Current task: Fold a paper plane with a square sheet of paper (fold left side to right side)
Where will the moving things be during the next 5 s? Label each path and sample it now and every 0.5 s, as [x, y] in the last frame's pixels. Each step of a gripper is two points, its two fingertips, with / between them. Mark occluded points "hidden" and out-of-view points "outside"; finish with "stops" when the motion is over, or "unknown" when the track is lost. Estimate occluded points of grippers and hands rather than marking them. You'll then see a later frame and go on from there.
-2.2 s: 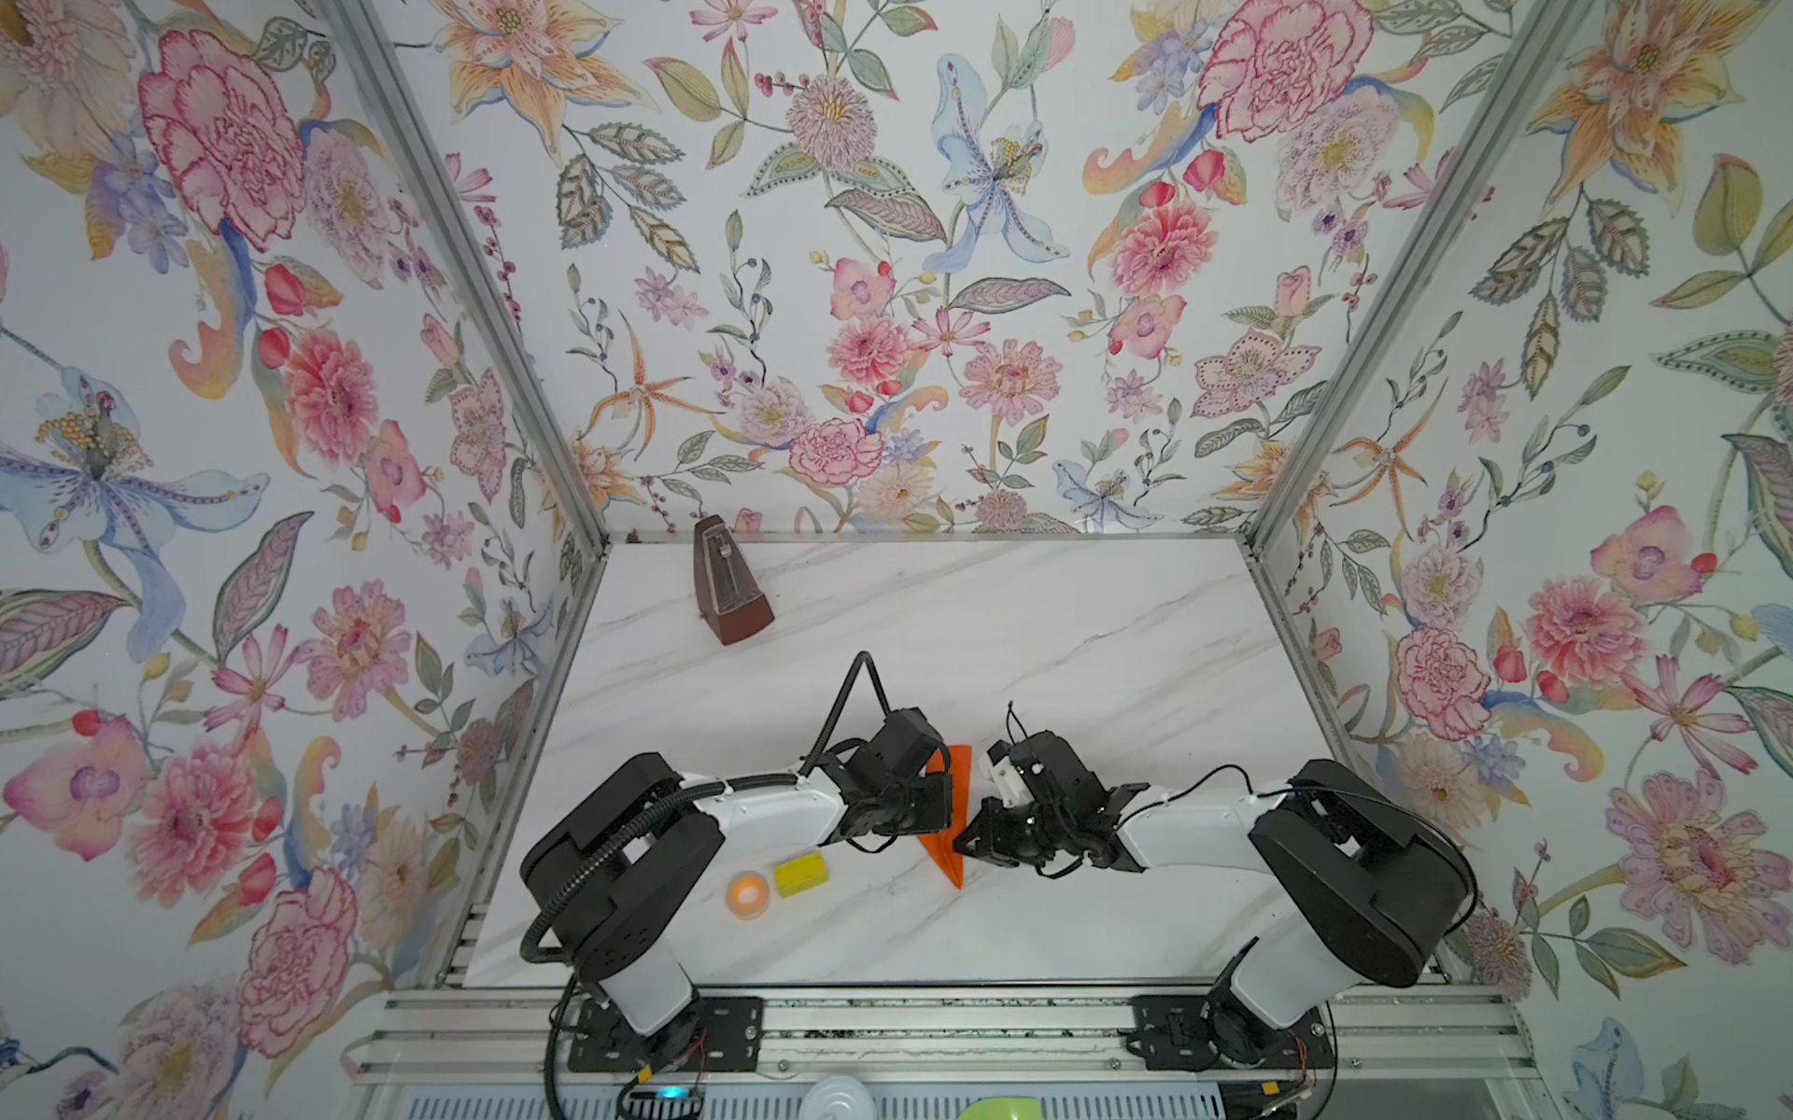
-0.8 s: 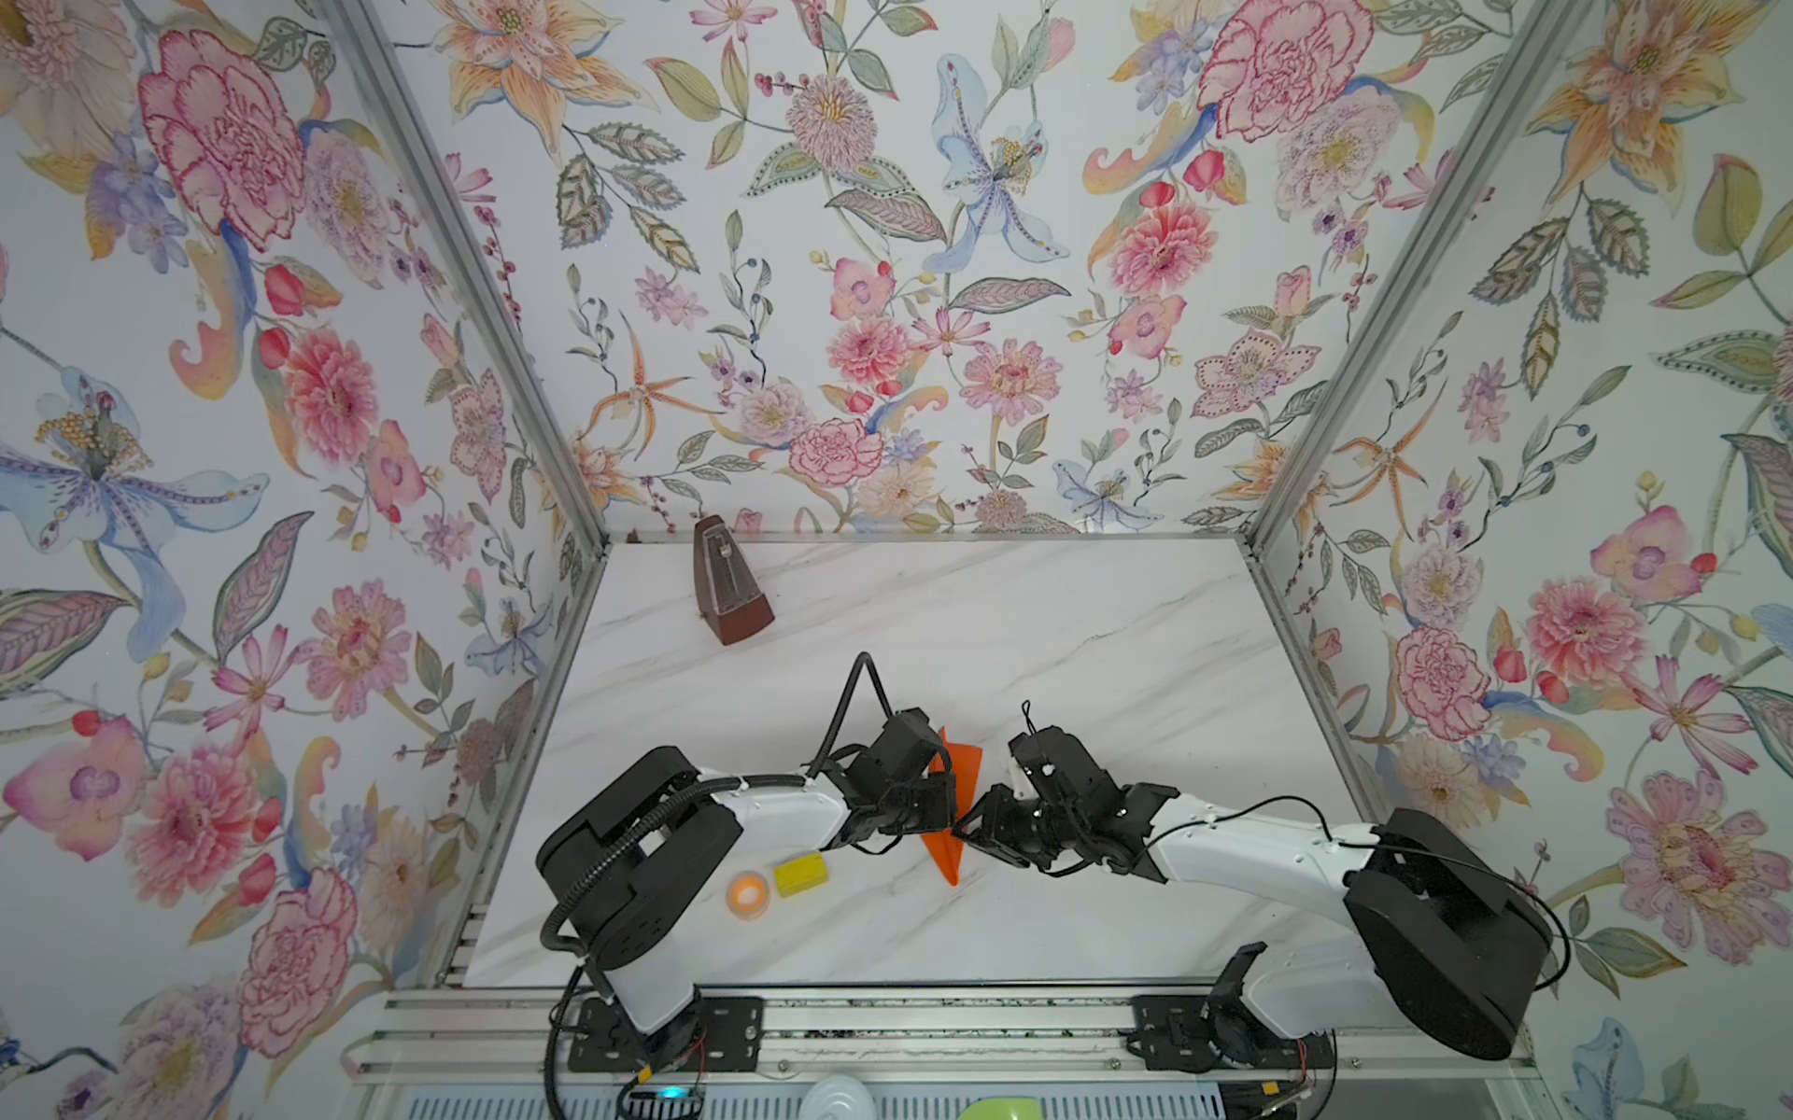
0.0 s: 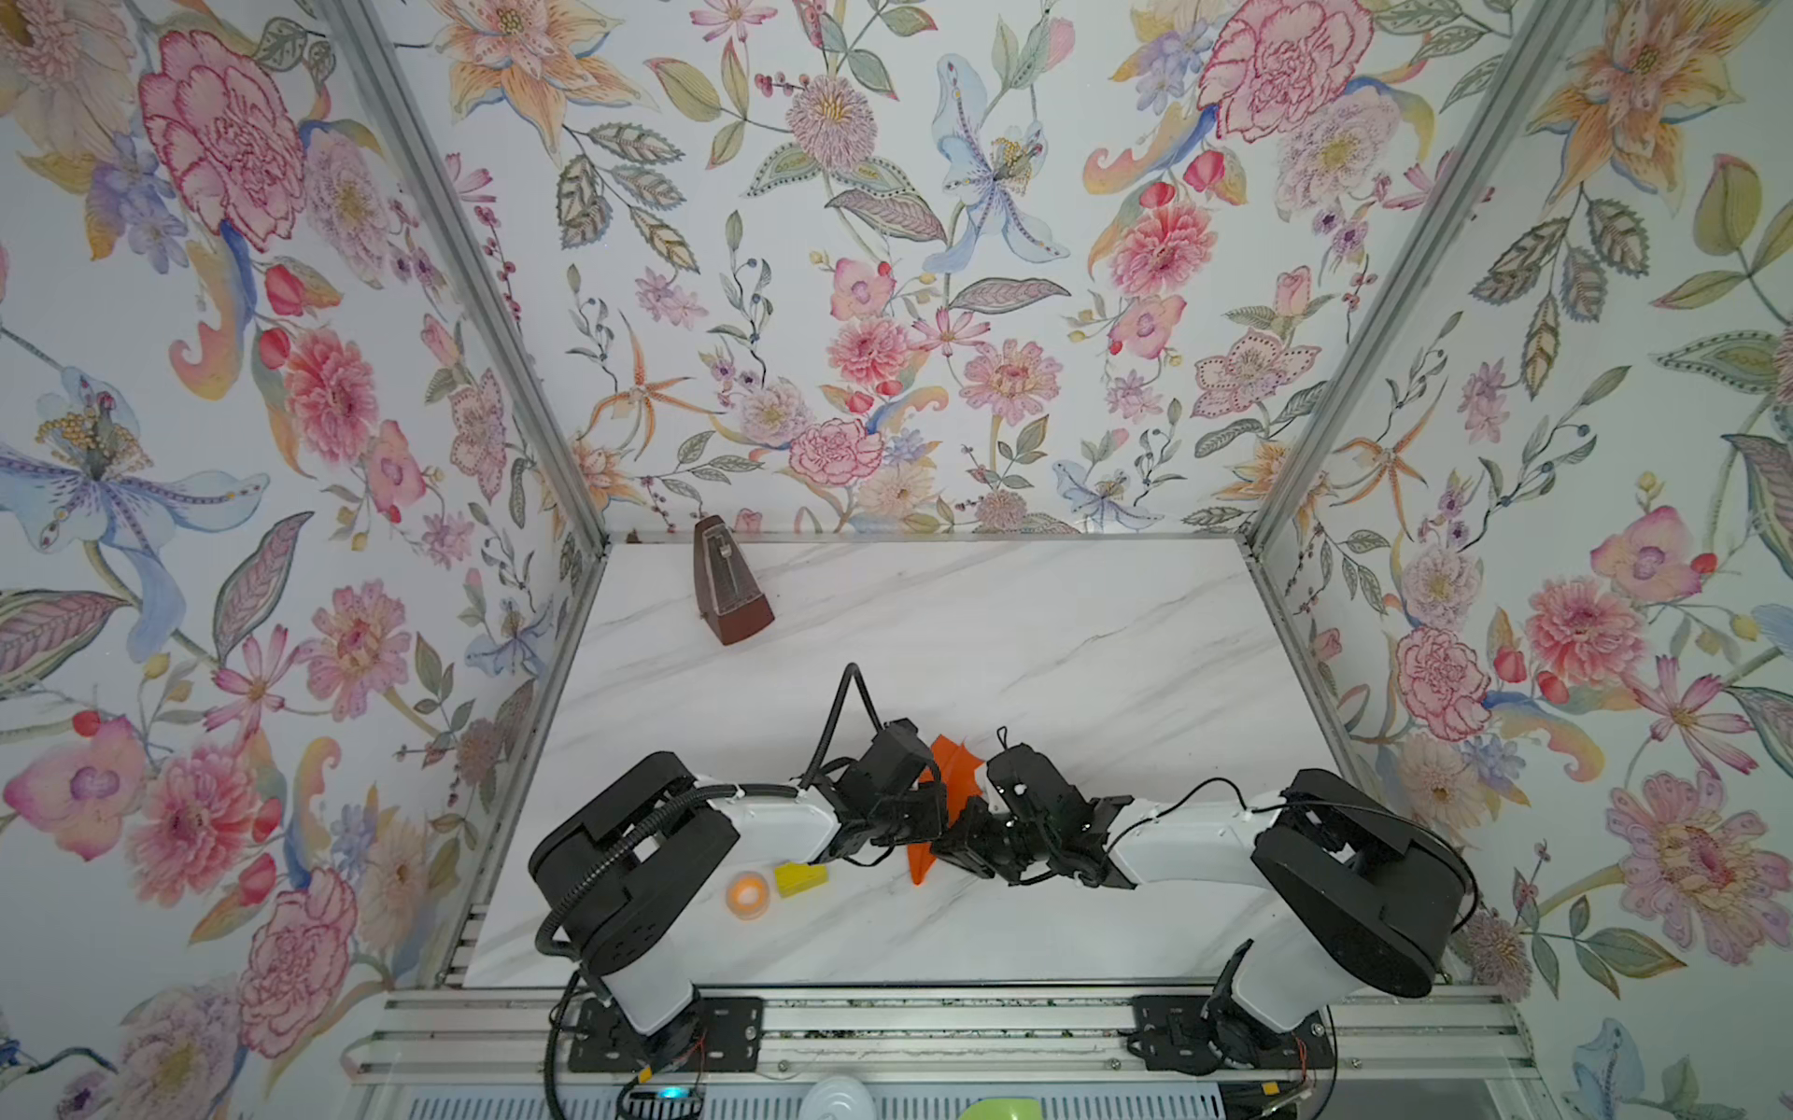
robot's right gripper: [931, 849]/[935, 851] [944, 834]/[953, 842] [934, 837]/[945, 845] [922, 854]/[932, 861] [917, 856]/[927, 863] [918, 857]/[927, 863] [930, 863]/[930, 864] [935, 869]/[935, 869] [937, 871]/[937, 872] [961, 878]/[962, 878] [963, 883]/[963, 883]

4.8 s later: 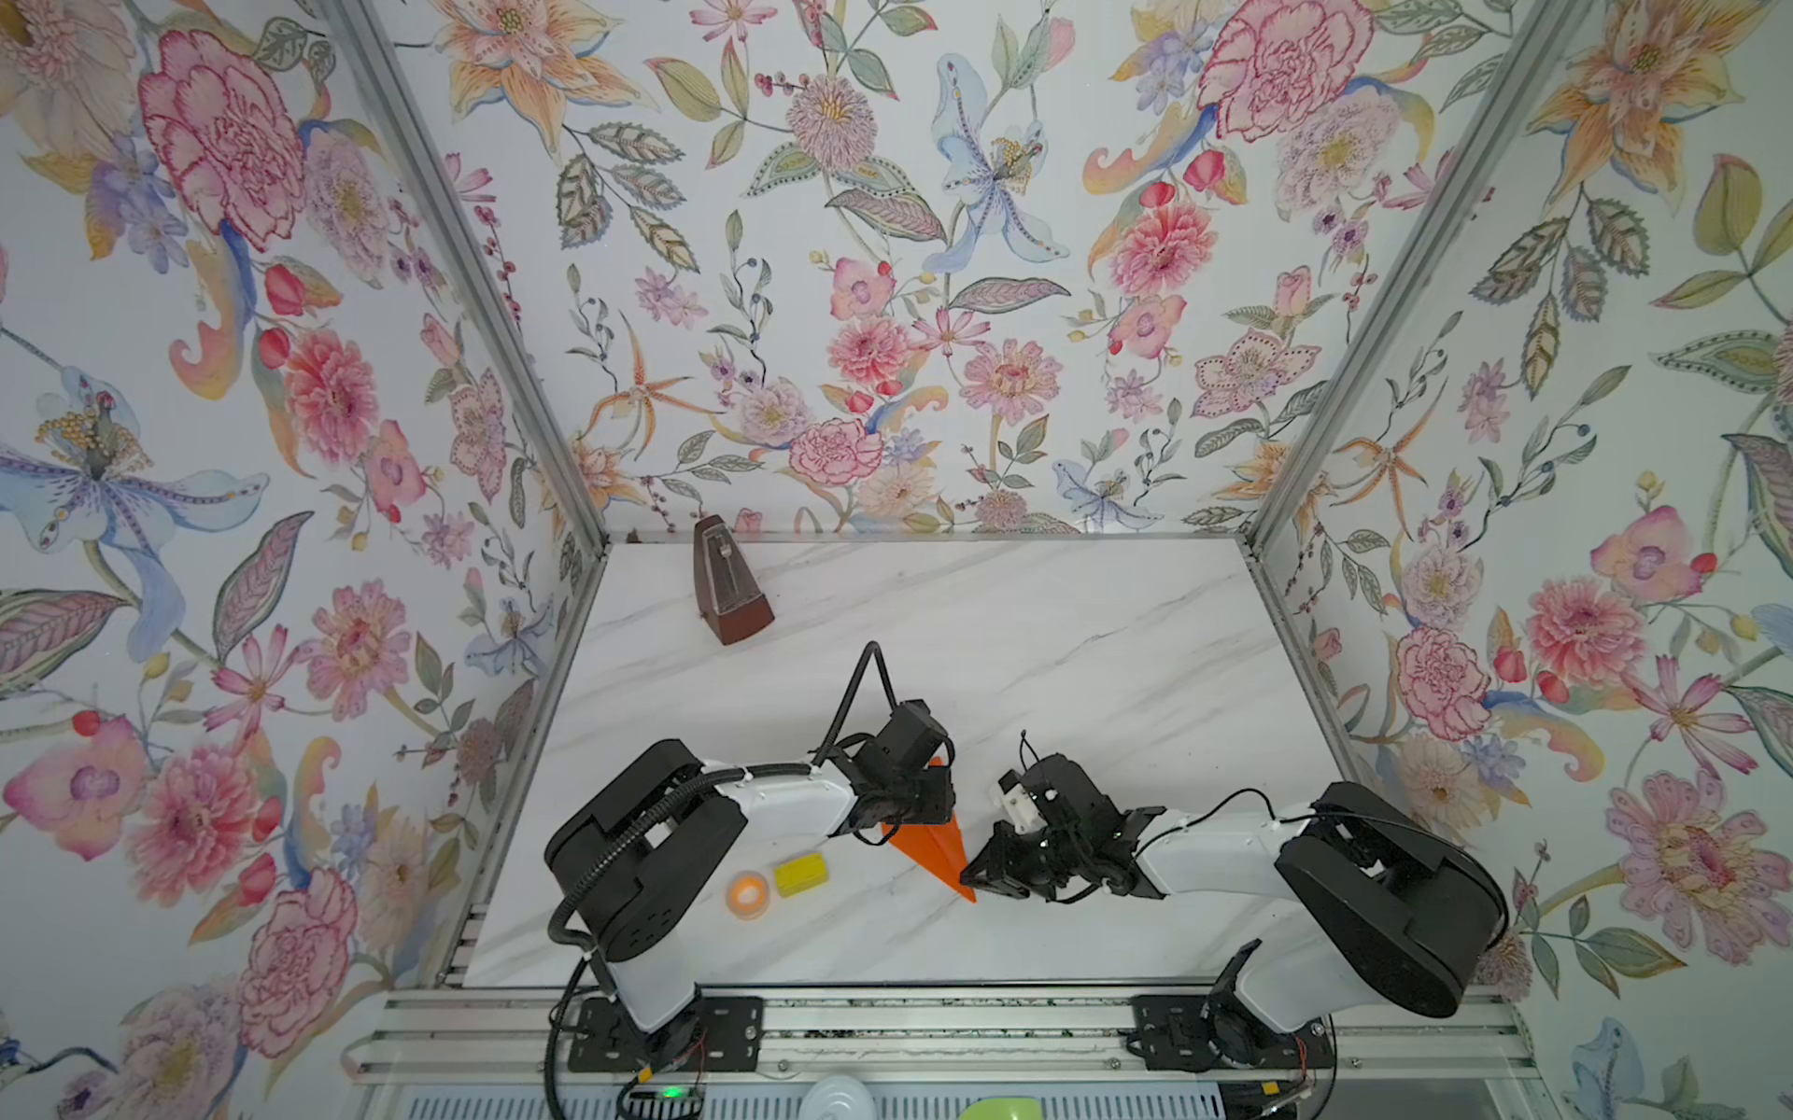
robot's left gripper: [934, 799]/[952, 798] [936, 785]/[951, 787] [924, 801]/[947, 805] [931, 846]/[932, 846] [943, 849]/[943, 849] [941, 846]/[941, 846] [931, 842]/[931, 842] [928, 840]/[928, 840] [930, 835]/[930, 835] [931, 834]/[931, 834] [916, 835]/[916, 835]

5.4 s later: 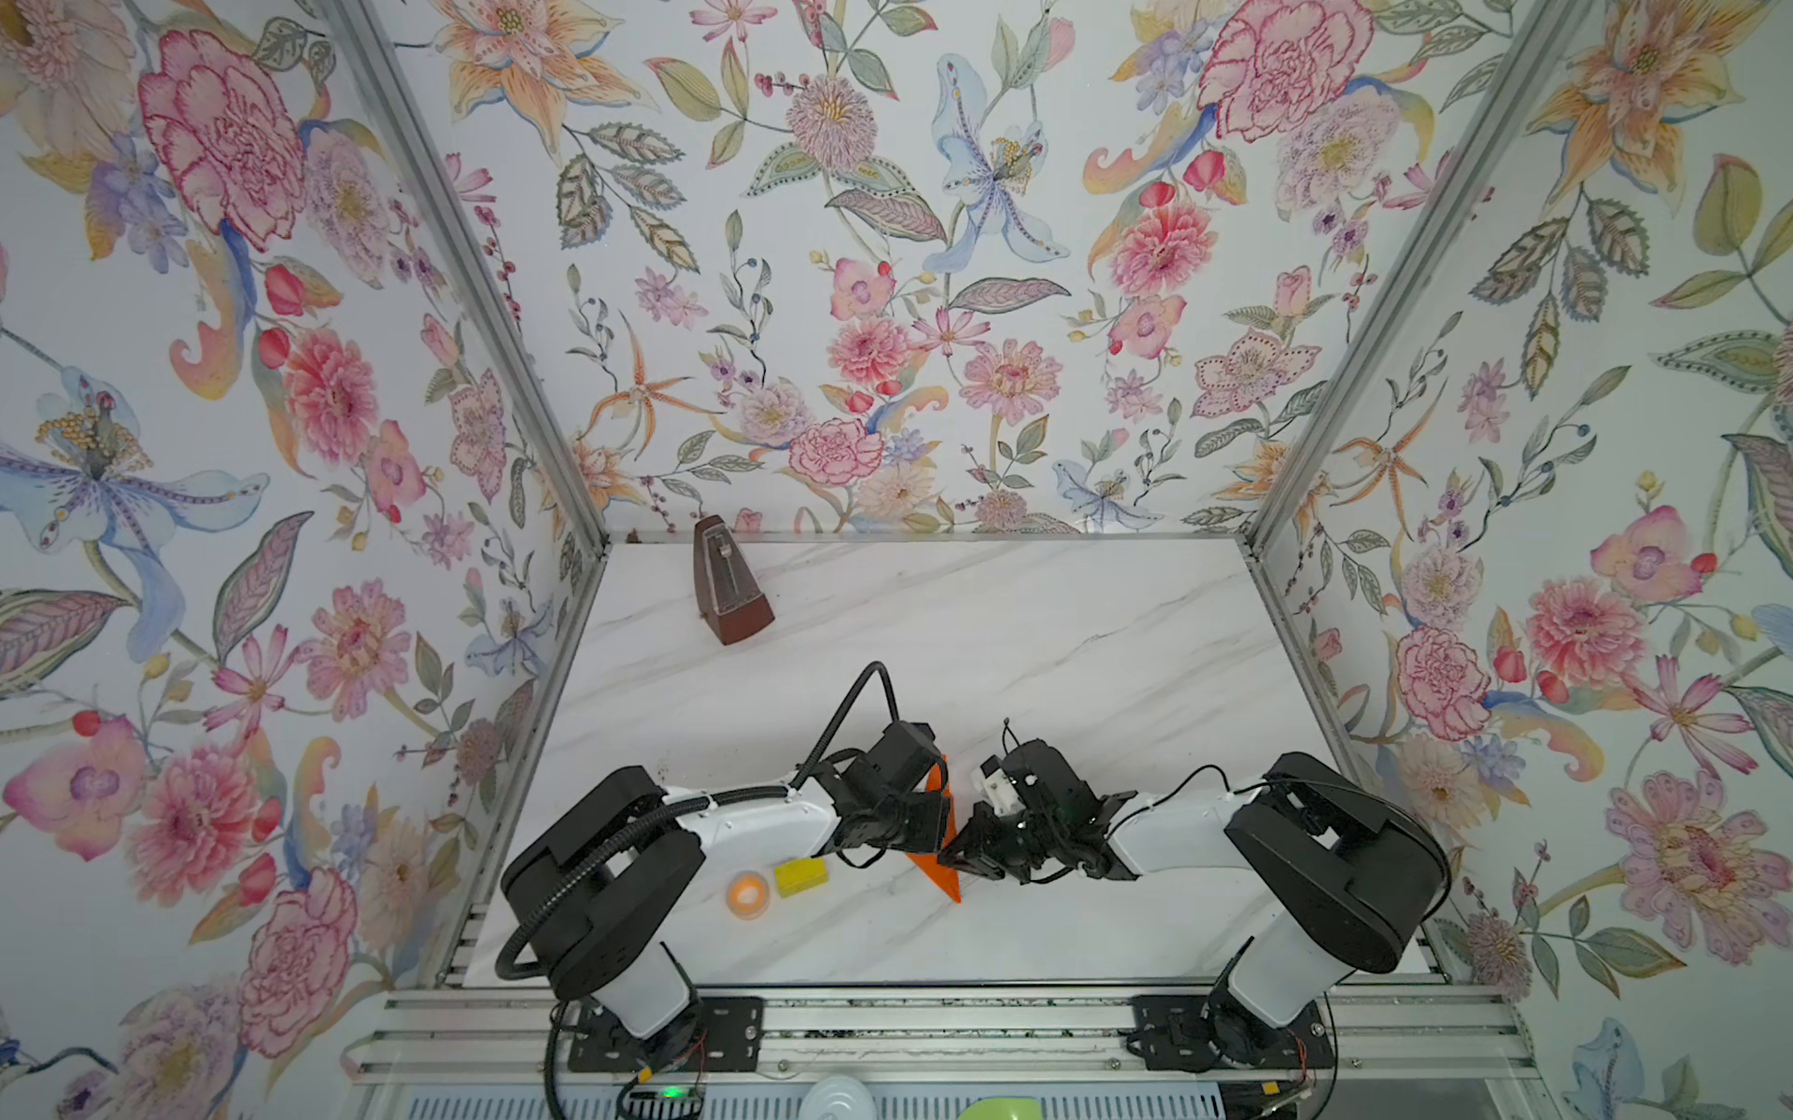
robot's left gripper: [940, 831]/[940, 831] [934, 836]/[934, 836] [937, 833]/[937, 833] [938, 832]/[938, 832] [940, 832]/[940, 832] [940, 831]/[940, 831] [926, 829]/[927, 829] [915, 807]/[924, 807] [925, 818]/[928, 818] [923, 806]/[924, 806] [916, 784]/[916, 784]
robot's right gripper: [940, 862]/[940, 862] [946, 862]/[947, 862] [940, 854]/[940, 855] [946, 874]/[947, 874] [961, 905]/[961, 905] [949, 857]/[949, 857] stops

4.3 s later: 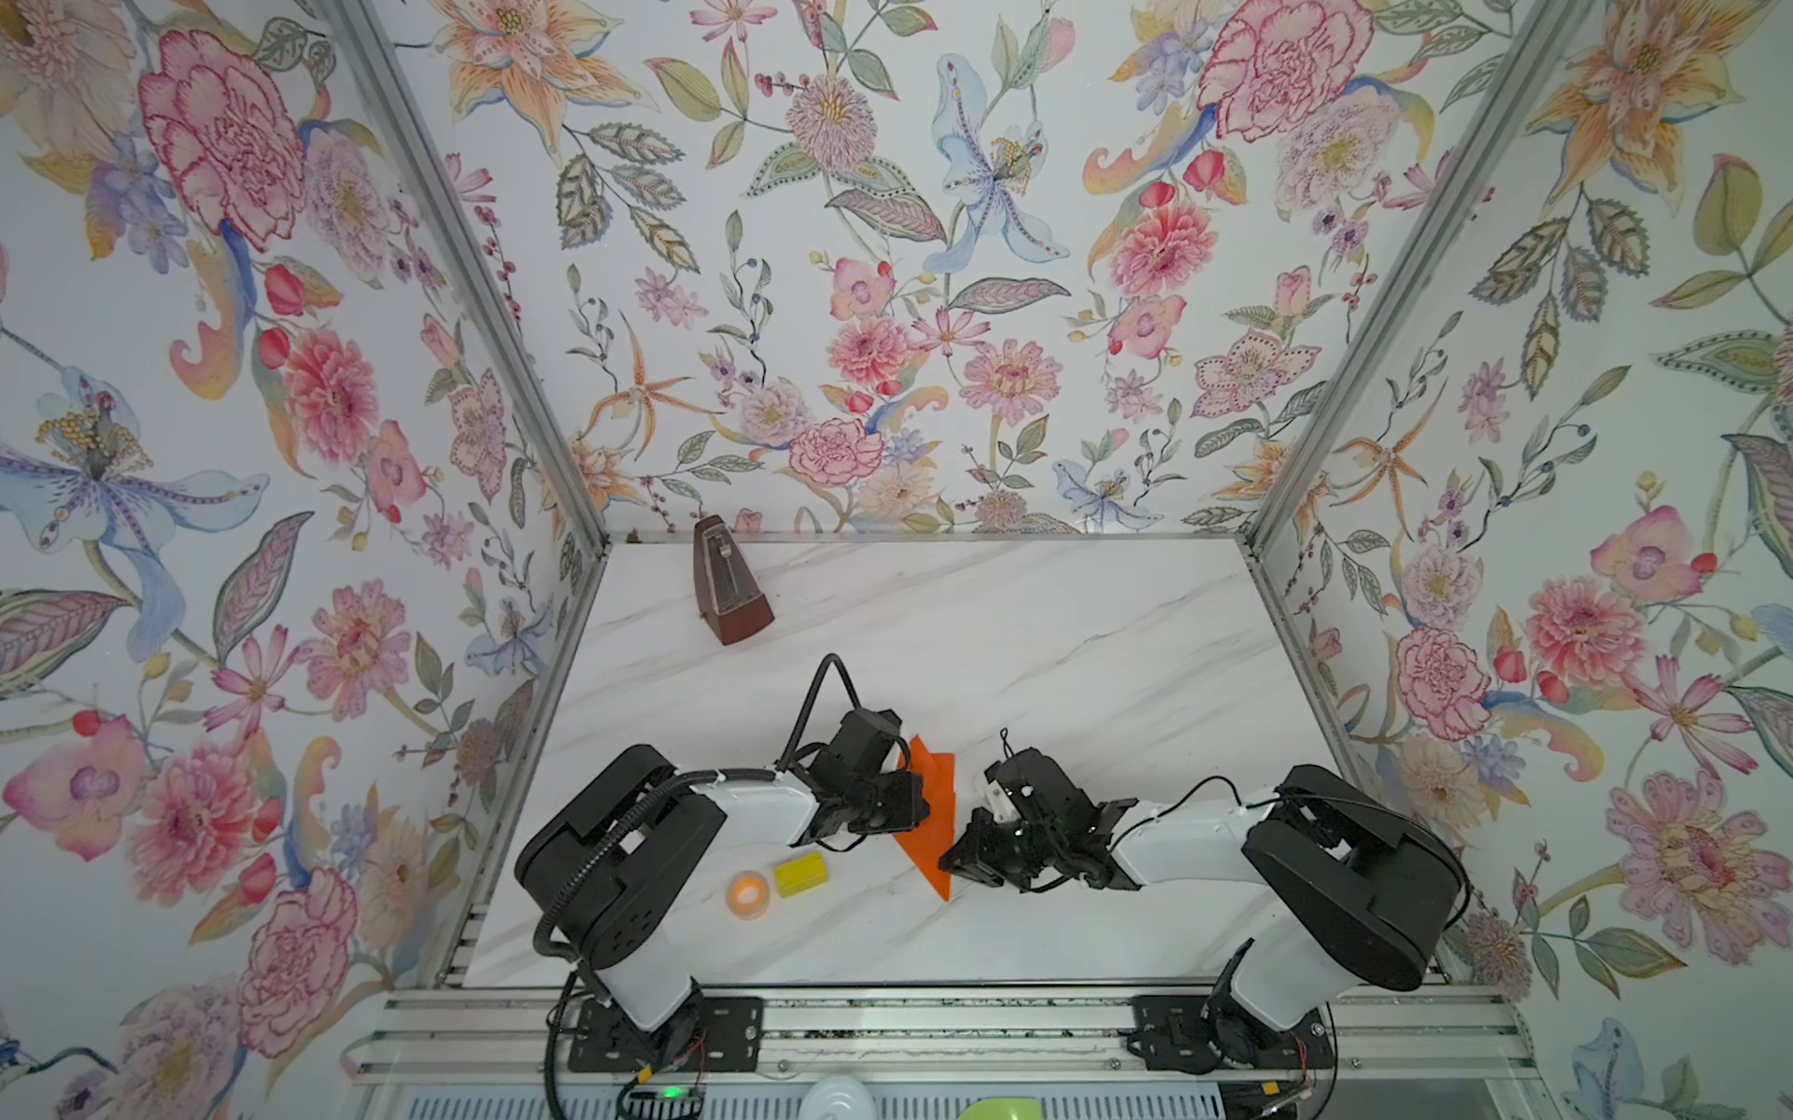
robot's left gripper: [925, 810]/[927, 810] [917, 794]/[917, 793] [907, 768]/[907, 768] [877, 738]/[877, 738] [908, 766]/[909, 766] [915, 810]/[915, 810] [924, 806]/[924, 806] [925, 804]/[925, 804] [934, 792]/[936, 792] [927, 806]/[927, 806] [919, 794]/[919, 794]

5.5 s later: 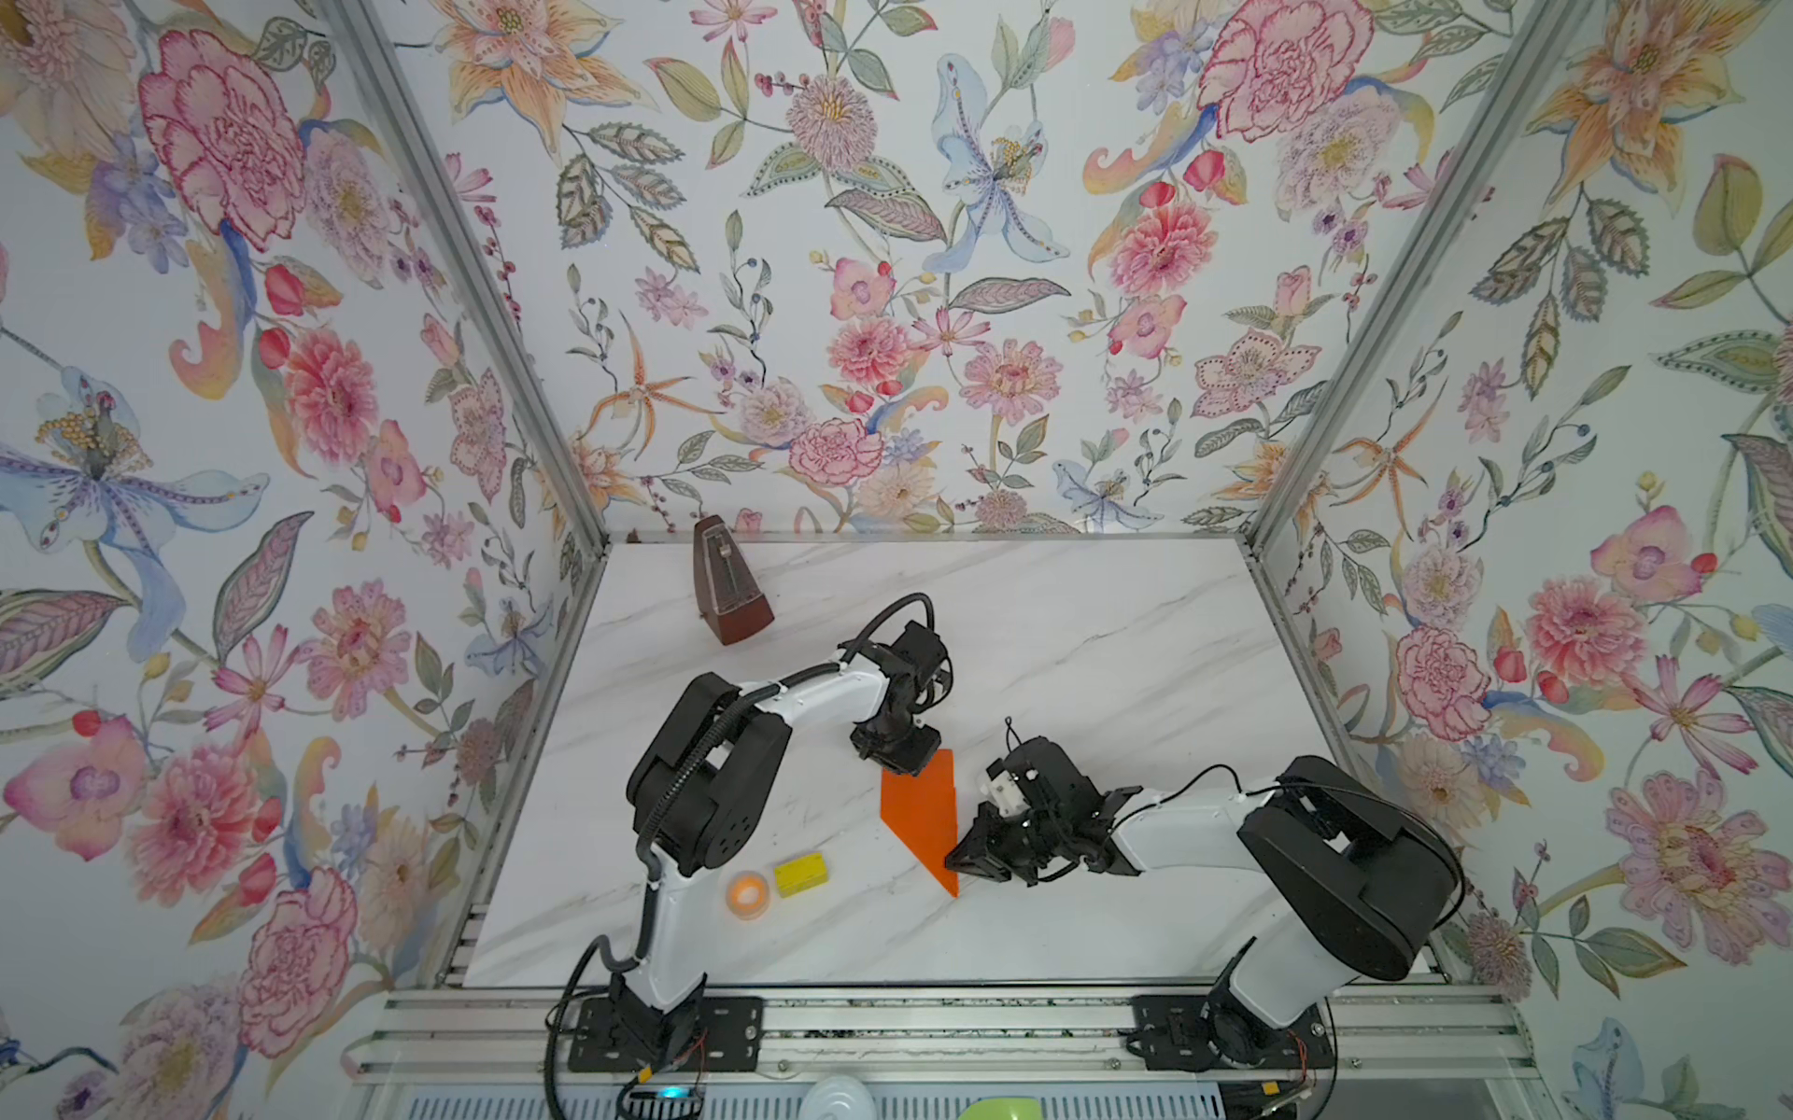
orange folded paper: [922, 812] [922, 812] [923, 813] [929, 815] [935, 815] [950, 803] [968, 787] [1024, 744] [1007, 808] [977, 815] [969, 813]
robot's left gripper: [907, 768]/[907, 768] [896, 739]/[896, 739] [883, 724]/[883, 724] [922, 799]/[922, 799] [929, 800]/[929, 800] [936, 801]/[936, 801] [931, 797]/[934, 798] [879, 715]/[893, 719] [829, 739]/[848, 739] [856, 763]/[874, 763] [922, 809]/[951, 811]
robot's right gripper: [948, 865]/[948, 865] [948, 864]/[948, 865] [948, 864]/[948, 864] [958, 864]/[959, 866] [981, 811]/[993, 820] [960, 782]/[971, 792] [961, 784]/[962, 784] [1039, 707]/[1040, 707] [974, 787]/[990, 783] [992, 801]/[1005, 803] [980, 857]/[980, 857]

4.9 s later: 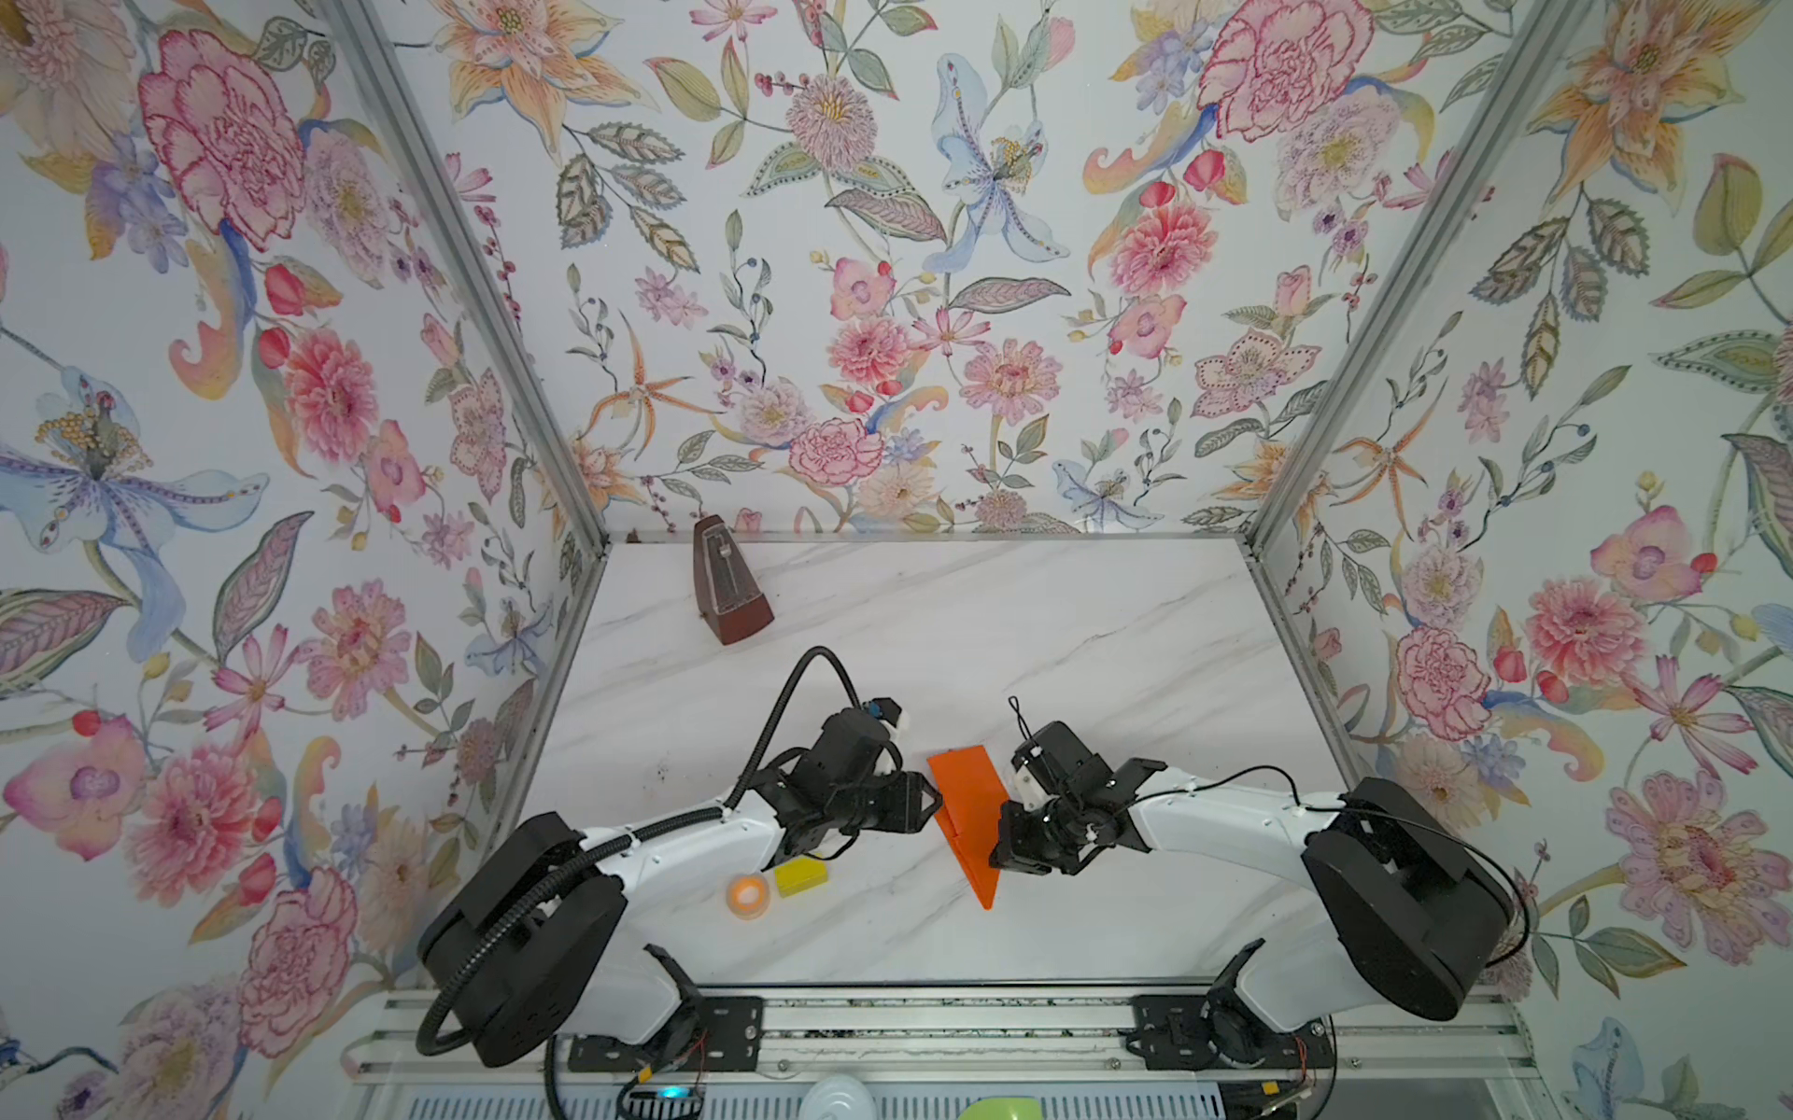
robot's left gripper: [914, 800]/[941, 802] [927, 826]/[956, 826] [931, 832]/[954, 831] [937, 836]/[938, 836] [938, 836]/[938, 836] [937, 835]/[937, 835] [943, 838]/[943, 838] stops
robot's right gripper: [991, 862]/[991, 862] [966, 858]/[967, 858] [964, 857]/[965, 857] [964, 857]/[965, 857] [994, 817]/[1010, 830] [988, 813]/[992, 817] [990, 807]/[996, 814] [994, 814]/[995, 815] [961, 800]/[961, 800] stops

